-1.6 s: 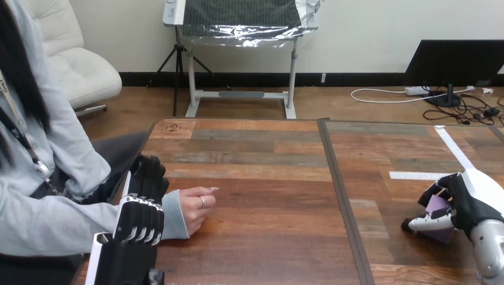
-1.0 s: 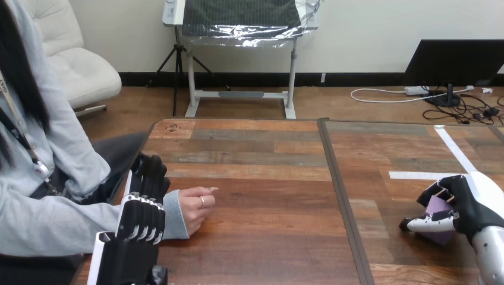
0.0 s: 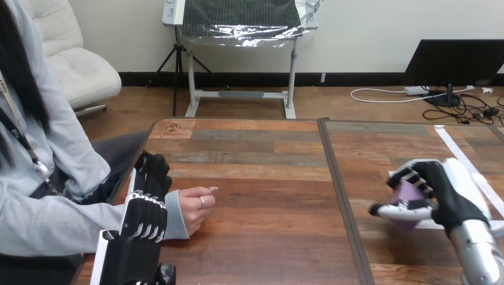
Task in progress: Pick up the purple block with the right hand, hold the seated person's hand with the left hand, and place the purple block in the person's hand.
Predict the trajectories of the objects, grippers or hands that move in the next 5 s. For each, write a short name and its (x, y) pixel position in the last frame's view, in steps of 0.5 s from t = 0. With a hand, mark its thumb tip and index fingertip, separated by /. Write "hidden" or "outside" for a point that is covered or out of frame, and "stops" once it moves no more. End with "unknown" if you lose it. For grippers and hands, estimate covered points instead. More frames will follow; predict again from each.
purple block: (408, 205) (399, 189) (391, 172) (383, 169) (370, 171) (362, 173) (353, 176) (346, 172) (341, 165) (339, 157) (339, 150)
left robot hand: (167, 269)/(160, 157) (175, 269)/(159, 156) (183, 269)/(158, 155) (202, 263)/(162, 150) (220, 249)/(161, 143) (206, 238)/(158, 135) (192, 227)/(154, 127) (184, 223)/(158, 127) (178, 227)/(162, 136) (171, 230)/(165, 147) (164, 233)/(167, 159)
right robot hand: (372, 209)/(389, 183) (361, 191)/(380, 165) (351, 173)/(372, 146) (344, 169)/(366, 143) (332, 169)/(354, 143) (324, 171)/(347, 146) (317, 172)/(341, 149) (312, 166)/(335, 144) (309, 155)/(332, 135) (308, 147)/(331, 127) (309, 140)/(332, 120)
human hand: (217, 189)/(212, 205) (218, 189)/(212, 205) (219, 190)/(213, 205) (220, 192)/(213, 207) (220, 194)/(214, 208) (223, 195)/(216, 209) (226, 197)/(218, 209) (228, 199)/(219, 210) (228, 201)/(218, 212) stops

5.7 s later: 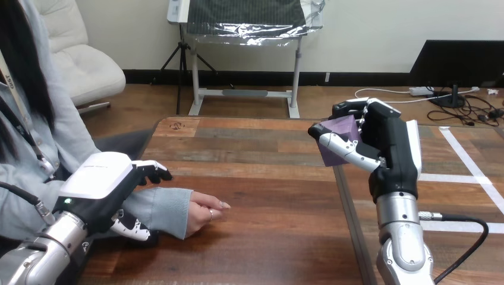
purple block: (339, 141) (341, 142) (343, 143) (344, 144) (343, 146) (340, 150) (337, 153) (333, 159) (329, 164) (326, 165) (321, 165)
left robot hand: (154, 238)/(170, 176) (152, 241)/(168, 182) (149, 243)/(166, 187) (148, 240)/(159, 189) (149, 239)/(155, 190) (152, 239)/(157, 192) (155, 239)/(159, 194) (157, 239)/(161, 196) (159, 242)/(163, 198) (164, 243)/(168, 198) (172, 241)/(173, 195)
right robot hand: (310, 130)/(333, 110) (312, 131)/(335, 111) (314, 132)/(336, 111) (315, 133)/(337, 112) (315, 135)/(337, 114) (312, 139)/(335, 118) (310, 142)/(332, 121) (306, 148)/(328, 127) (301, 153)/(323, 132) (298, 154)/(320, 134) (294, 154)/(315, 134)
human hand: (229, 206)/(220, 215) (230, 207)/(220, 215) (231, 208)/(220, 216) (231, 208)/(220, 216) (231, 209)/(221, 217) (230, 210)/(222, 219) (230, 211)/(222, 221) (231, 209)/(229, 223) (232, 202)/(244, 236) (234, 195)/(256, 246) (239, 189)/(264, 244)

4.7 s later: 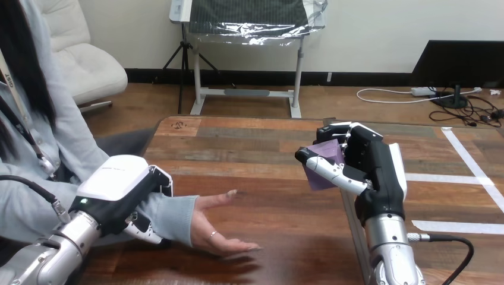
purple block: (324, 165) (317, 166) (304, 169) (289, 175) (277, 182) (268, 195) (263, 205) stops
left robot hand: (167, 242)/(170, 198) (175, 239)/(176, 192) (182, 232)/(183, 186) (188, 226)/(188, 179) (194, 221)/(193, 174) (197, 220)/(197, 174) (198, 224)/(198, 178) (198, 226)/(199, 179) (198, 226)/(198, 179) (198, 226)/(198, 180) (198, 223)/(202, 173)
right robot hand: (297, 154)/(318, 134) (291, 155)/(311, 134) (278, 159)/(296, 138) (262, 167)/(279, 144) (248, 177)/(265, 152) (238, 191)/(255, 163) (232, 202)/(249, 173) (230, 203)/(248, 175) (229, 204)/(246, 175) (229, 205)/(245, 175) (225, 209)/(241, 169)
human hand: (235, 192)/(260, 247) (241, 186)/(267, 242) (248, 177)/(277, 235) (254, 166)/(287, 224) (259, 158)/(290, 219) (267, 166)/(286, 223) (273, 180)/(282, 229) (272, 181)/(281, 230) (271, 181)/(280, 230) (270, 182)/(279, 232) (271, 178)/(278, 228)

